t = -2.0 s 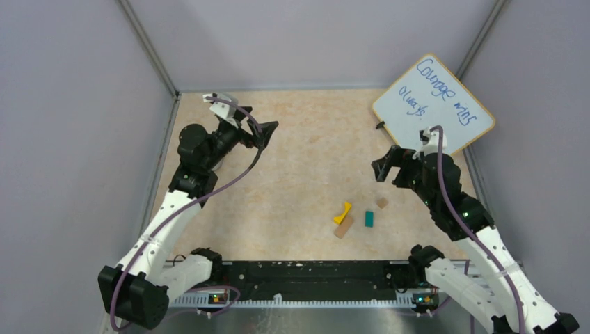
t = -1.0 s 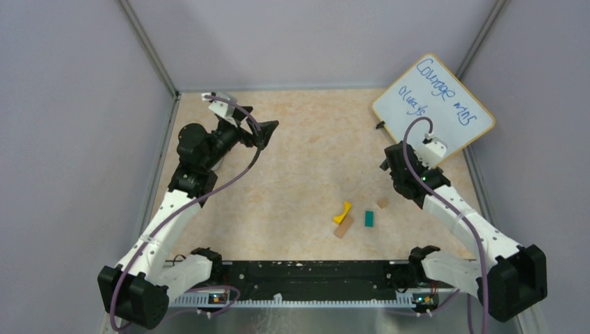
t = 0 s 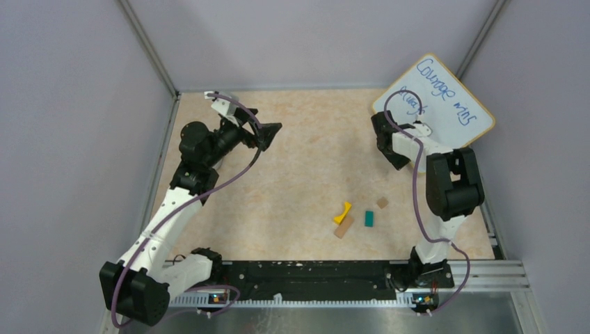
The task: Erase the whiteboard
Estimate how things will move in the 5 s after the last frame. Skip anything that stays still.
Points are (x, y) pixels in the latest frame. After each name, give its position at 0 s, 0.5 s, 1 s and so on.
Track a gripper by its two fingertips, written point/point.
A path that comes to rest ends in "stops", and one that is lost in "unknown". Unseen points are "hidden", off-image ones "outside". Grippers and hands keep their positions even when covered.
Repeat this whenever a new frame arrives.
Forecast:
yellow-framed whiteboard: (431, 113) (431, 113) (431, 113) (429, 111) (417, 109) (382, 112) (349, 120) stops
robot's left gripper: (259, 110)/(280, 123) (259, 110)/(281, 123) (260, 110)/(281, 123) (261, 111)/(282, 123) (262, 111)/(283, 123) (263, 112)/(284, 124) (264, 113)/(285, 124) (251, 114)/(274, 120) (204, 130)/(225, 119) (205, 150)/(222, 139) (204, 146)/(223, 138)
robot's right gripper: (392, 152)/(403, 164) (394, 154)/(402, 163) (397, 153)/(402, 159) (399, 155)/(401, 156) (396, 158)/(398, 160) (379, 166)/(381, 166) (363, 167)/(365, 168) (355, 169)/(372, 169) (357, 169)/(375, 170) (358, 175)/(375, 176) (359, 177)/(376, 178)

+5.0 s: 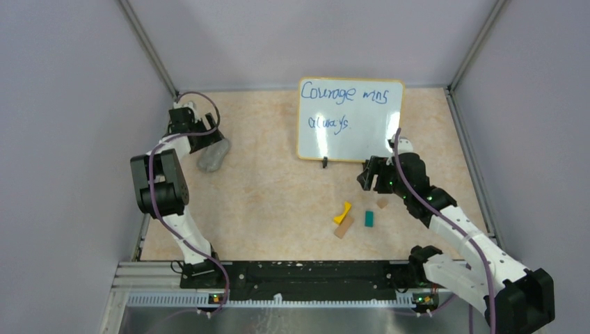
grey sponge eraser: (214, 154) (218, 154) (223, 155) (227, 158) (241, 171) stops
robot's left gripper: (204, 146)/(223, 137) (211, 148)/(221, 143) (219, 147)/(225, 144) (222, 151)/(229, 145) (240, 184)/(247, 174) (216, 163)/(230, 152) (176, 113)/(194, 99) (181, 129)/(199, 115) (182, 130)/(196, 116) (185, 130)/(199, 116) (186, 135)/(200, 121)
robot's right gripper: (359, 177)/(376, 178) (359, 177)/(376, 178) (358, 178)/(375, 178) (355, 180)/(371, 181) (337, 190)/(352, 190) (294, 175)/(309, 169) (252, 171)/(264, 159) (232, 175)/(240, 157) (234, 186)/(242, 168) (234, 176)/(236, 172) (236, 174)/(237, 174)

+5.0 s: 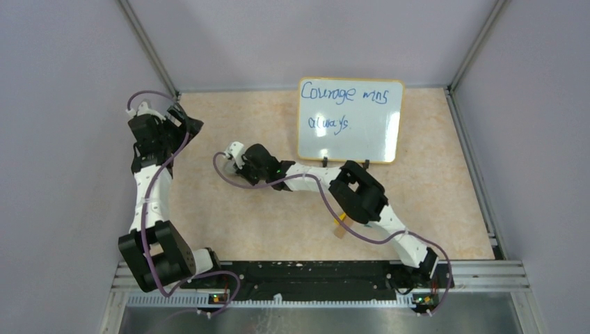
grey sponge eraser: (241, 169) (261, 151) (346, 121) (382, 118) (383, 123) (381, 124) (381, 124) (381, 124) (381, 124) (378, 119) (362, 116)
robot's left gripper: (187, 137)/(201, 122) (216, 128)/(231, 121) (272, 127)/(284, 128) (295, 122)/(302, 126) (301, 131)/(306, 134) (285, 124)/(292, 126) (299, 136)/(302, 136) (304, 145)/(306, 145) (300, 130)/(303, 130) (305, 136)/(306, 136) (307, 138)/(307, 138)
robot's right gripper: (240, 175)/(241, 175) (269, 149)/(269, 148) (343, 129)/(343, 129) (379, 126)/(379, 126) (379, 129)/(380, 129) (377, 131)/(377, 131) (377, 131)/(377, 131) (378, 130)/(378, 131) (376, 132)/(377, 132) (374, 128)/(375, 129) (359, 127)/(360, 127)

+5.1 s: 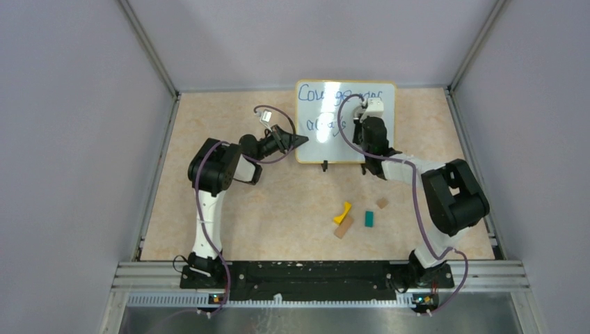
grey sponge eraser: (360, 115) (338, 115) (333, 119) (350, 120) (347, 123) (320, 125) (327, 125) (357, 119) (338, 113) (311, 109) (307, 116)
robot's right gripper: (356, 126)/(356, 126) (316, 131)/(317, 131) (330, 130)/(331, 130) (359, 130)/(359, 130) (341, 133)/(341, 133) (310, 138)/(310, 138) (332, 135)/(333, 135) (358, 131)/(358, 131) (324, 123)/(324, 123) (301, 122)/(301, 122) (304, 129)/(304, 129)

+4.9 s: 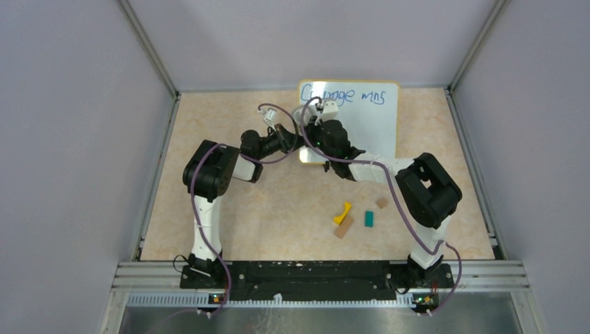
grey sponge eraser: (303, 116) (332, 116) (357, 117) (356, 121) (391, 108) (399, 90) (404, 86) (401, 88) (390, 88) (369, 86) (348, 85)
robot's left gripper: (309, 139)/(309, 139) (310, 139)/(310, 139) (310, 138)/(310, 138) (301, 138)/(305, 140) (301, 127)/(306, 129) (305, 124)/(307, 126) stops
robot's right gripper: (303, 128)/(304, 128) (336, 128)/(337, 128) (350, 129)/(350, 129) (352, 128)/(353, 128) (382, 117)/(383, 117) (393, 91)/(393, 91) (404, 93)/(404, 93) (394, 97)/(394, 97) (382, 98)/(382, 98) (353, 94)/(353, 94) (343, 95)/(344, 95)

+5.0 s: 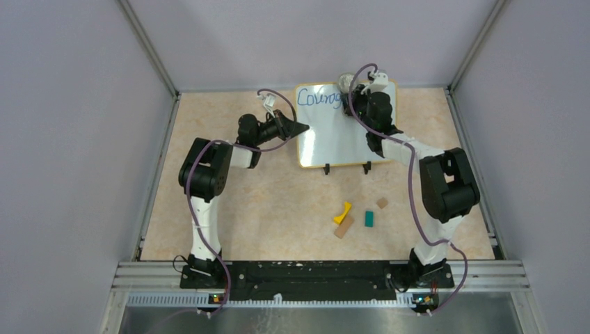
grey sponge eraser: (348, 85) (367, 89) (389, 93) (361, 91) (328, 90) (325, 92) (328, 92) (319, 90) (309, 88) (322, 95) (340, 97)
robot's right gripper: (342, 95)/(343, 95) (364, 100)/(365, 100) (384, 105)/(385, 105) (364, 102)/(364, 102) (320, 101)/(321, 101) (319, 103)/(319, 103) (348, 104)/(348, 104) (339, 100)/(339, 100) (306, 100)/(306, 100) (316, 108)/(316, 108) (355, 110)/(355, 110)

